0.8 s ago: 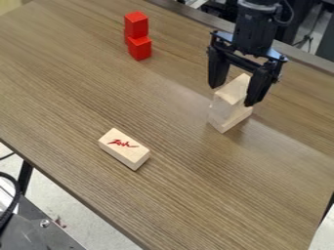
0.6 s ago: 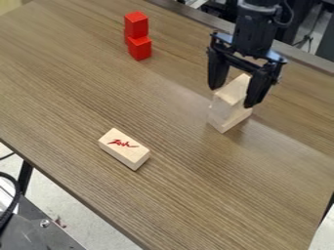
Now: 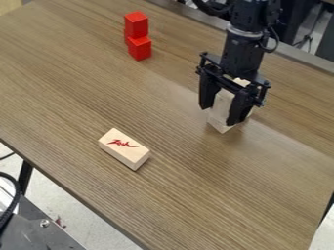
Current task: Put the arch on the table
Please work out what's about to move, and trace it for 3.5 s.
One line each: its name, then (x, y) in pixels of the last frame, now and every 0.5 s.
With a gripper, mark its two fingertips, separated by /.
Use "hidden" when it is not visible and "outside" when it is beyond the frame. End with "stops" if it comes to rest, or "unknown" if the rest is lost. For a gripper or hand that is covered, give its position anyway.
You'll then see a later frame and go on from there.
wooden arch block: (233, 95) (232, 95) (232, 72) (222, 54) (216, 54) (213, 58) (210, 60) (209, 60)
black robot gripper: (205, 108)/(232, 124) (206, 109)/(230, 124) (206, 90)/(229, 102) (200, 73)/(223, 81) (195, 70)/(216, 79) (191, 71)/(212, 80) (185, 70)/(207, 79) (177, 65)/(204, 75)

